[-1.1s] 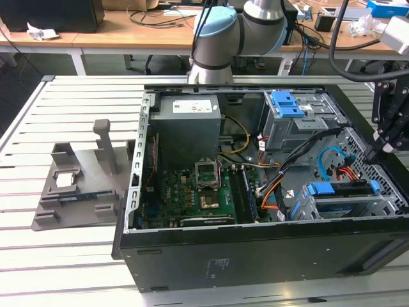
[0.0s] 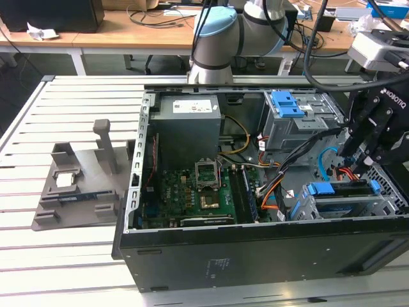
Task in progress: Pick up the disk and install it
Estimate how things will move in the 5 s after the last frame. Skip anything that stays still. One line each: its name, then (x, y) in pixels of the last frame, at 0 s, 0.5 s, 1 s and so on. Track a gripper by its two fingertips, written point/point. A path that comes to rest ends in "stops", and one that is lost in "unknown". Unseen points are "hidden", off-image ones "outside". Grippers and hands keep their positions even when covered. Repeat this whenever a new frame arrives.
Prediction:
gripper: (350, 154)/(362, 169) (351, 158)/(358, 167) (354, 162)/(356, 165) (355, 167)/(358, 170) (353, 171)/(355, 174) (353, 173)/(355, 176) (353, 175)/(355, 178) (353, 176)/(355, 179) (352, 178)/(354, 181) stops

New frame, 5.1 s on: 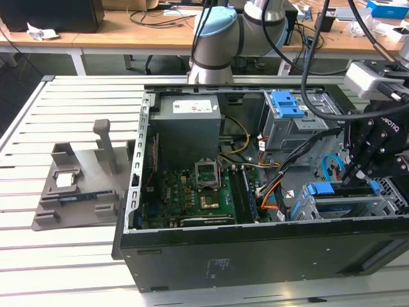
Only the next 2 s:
gripper: (351, 179)/(353, 182) (352, 179)/(354, 182) (350, 180)/(352, 183) (348, 178)/(353, 185) (360, 167)/(362, 170)

